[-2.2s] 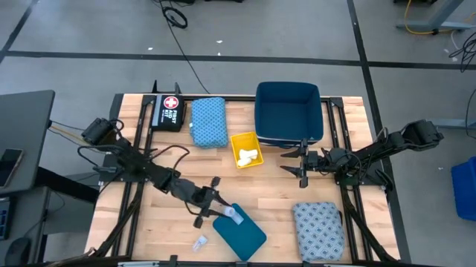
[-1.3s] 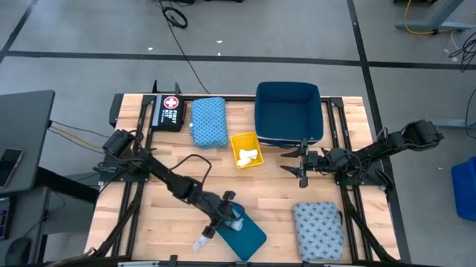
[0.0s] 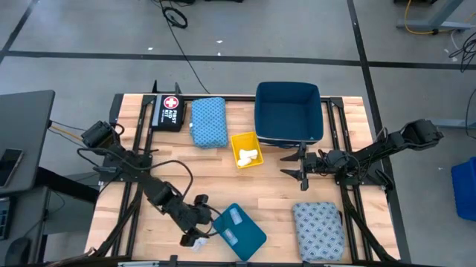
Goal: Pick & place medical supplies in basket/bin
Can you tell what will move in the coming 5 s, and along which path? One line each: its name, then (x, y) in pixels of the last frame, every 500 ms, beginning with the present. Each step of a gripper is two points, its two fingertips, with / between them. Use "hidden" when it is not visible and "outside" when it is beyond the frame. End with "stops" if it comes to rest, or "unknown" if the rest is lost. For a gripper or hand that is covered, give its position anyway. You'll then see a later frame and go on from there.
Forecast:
wrapped gauze roll: (200, 243) (200, 243) (200, 243) (201, 241) (202, 237) (204, 238) (216, 238) (227, 239) (233, 225) stops
robot's left gripper: (213, 223)/(209, 237) (200, 234)/(201, 247) (198, 237)/(201, 248) (196, 238)/(199, 250) (196, 233)/(197, 238) (196, 234)/(196, 240) (208, 242)/(206, 249) (231, 242)/(228, 249) (236, 216)/(234, 222) (235, 214)/(231, 224) (238, 215)/(232, 225)

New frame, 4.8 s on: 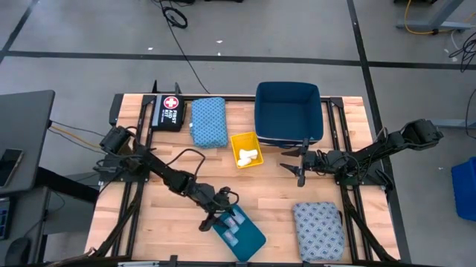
blue dotted pouch: (209, 122) (209, 122) (209, 122) (209, 122) (208, 122) (208, 121) (211, 118) (219, 111) (224, 97) (244, 88) (270, 94)
robot's left gripper: (235, 217)/(229, 228) (232, 182)/(231, 193) (213, 145)/(215, 158) (210, 139)/(211, 151) (208, 136)/(209, 147) (206, 135)/(207, 138) (212, 133)/(212, 133) (216, 117)/(216, 117) (220, 104)/(220, 104) (240, 96)/(240, 96) (261, 97)/(261, 97)

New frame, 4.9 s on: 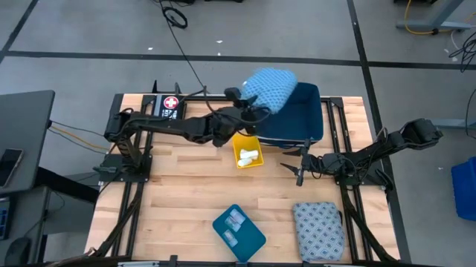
blue dotted pouch: (269, 90) (274, 106) (280, 120) (281, 123) (281, 124) (280, 124) stops
robot's left gripper: (256, 96)/(256, 96) (267, 109)/(267, 109) (270, 120)/(270, 120) (272, 118)/(273, 127) (271, 109)/(274, 121) (261, 126)/(263, 138) (263, 150)/(260, 163) (229, 141)/(230, 151) (223, 144)/(224, 154) stops
robot's right gripper: (280, 163)/(282, 153) (280, 164)/(282, 154) (280, 164)/(283, 154) (280, 164)/(283, 154) (280, 164)/(283, 154) (280, 165)/(282, 155) (280, 165)/(281, 154) (278, 159)/(281, 148) (274, 125)/(274, 125) (274, 132)/(274, 132) (271, 130)/(271, 130)

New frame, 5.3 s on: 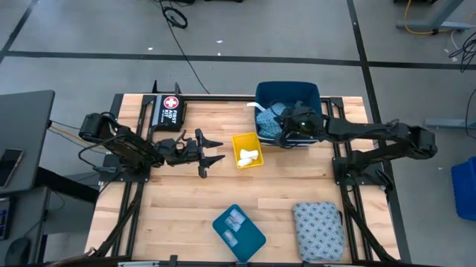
gray patterned pouch: (319, 231) (319, 231) (319, 231) (319, 231) (309, 210) (291, 175) (288, 168) stops
robot's right gripper: (274, 119)/(274, 119) (283, 155)/(283, 155) (307, 205)/(307, 205) (317, 228)/(317, 228) (297, 216)/(297, 216) (282, 170)/(282, 170) (276, 168)/(276, 168) (281, 200)/(281, 189) (285, 200)/(285, 185) (286, 195)/(288, 180) (287, 192)/(287, 179)

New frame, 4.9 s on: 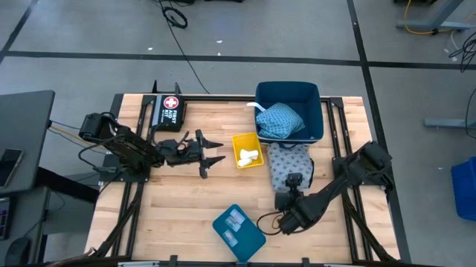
gray patterned pouch: (290, 168) (291, 167) (292, 167) (290, 170) (278, 172) (266, 174) (257, 169) (254, 151) (254, 135) (258, 122) (270, 107)
small yellow basket: (248, 150) (248, 150) (248, 150) (248, 150) (243, 151) (238, 153) stops
robot's right gripper: (286, 194)/(286, 180) (287, 189)/(288, 178) (288, 185)/(289, 181) (288, 188)/(288, 187) (281, 188)/(281, 188) (275, 188)/(275, 187) (268, 183)/(268, 182) (263, 165)/(263, 165) (260, 142)/(260, 141) (263, 124)/(263, 123) (275, 107)/(275, 107)

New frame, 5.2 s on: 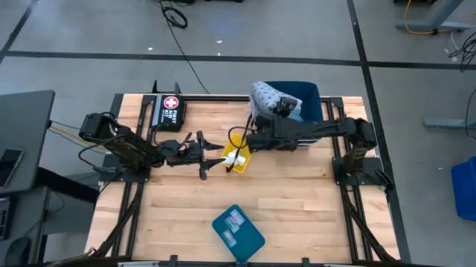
gray patterned pouch: (275, 102) (281, 108) (284, 104) (287, 100) stops
robot's left gripper: (224, 148)/(225, 158) (224, 148)/(225, 158) (224, 148)/(225, 158) (225, 149)/(225, 159) (225, 150)/(225, 160) (225, 153)/(225, 163) (225, 155)/(225, 165) (225, 156)/(224, 167) (205, 146)/(205, 155) (197, 144)/(197, 152) (188, 138)/(189, 145)
robot's right gripper: (279, 104)/(279, 103) (283, 116)/(286, 111) (277, 132)/(282, 119) (264, 166)/(267, 156) (227, 226)/(226, 219) (224, 256)/(220, 248) (250, 198)/(249, 190) (278, 178)/(277, 172) (285, 175)/(284, 169) (281, 176)/(280, 170) (280, 170)/(280, 165)

